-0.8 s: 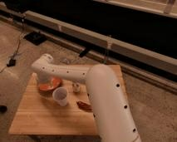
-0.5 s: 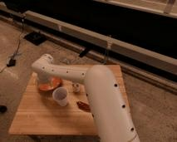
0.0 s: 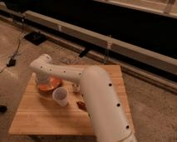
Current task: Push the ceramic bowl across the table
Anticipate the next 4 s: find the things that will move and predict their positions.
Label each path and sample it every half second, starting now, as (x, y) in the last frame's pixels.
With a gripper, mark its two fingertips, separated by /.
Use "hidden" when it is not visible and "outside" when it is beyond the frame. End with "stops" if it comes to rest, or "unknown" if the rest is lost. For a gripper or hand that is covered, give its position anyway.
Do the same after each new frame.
orange ceramic bowl: (50, 84) (50, 84) (51, 86) (51, 87) (52, 88) (52, 89) (52, 90) (51, 93) (50, 94)
robot's right gripper: (49, 88)/(34, 90) (48, 90)/(33, 93) (49, 93)/(34, 96) (50, 95)/(34, 99) (51, 96)/(35, 100) (50, 98)/(35, 103) (49, 100)/(34, 106) (48, 103)/(33, 110) (46, 105)/(32, 113)

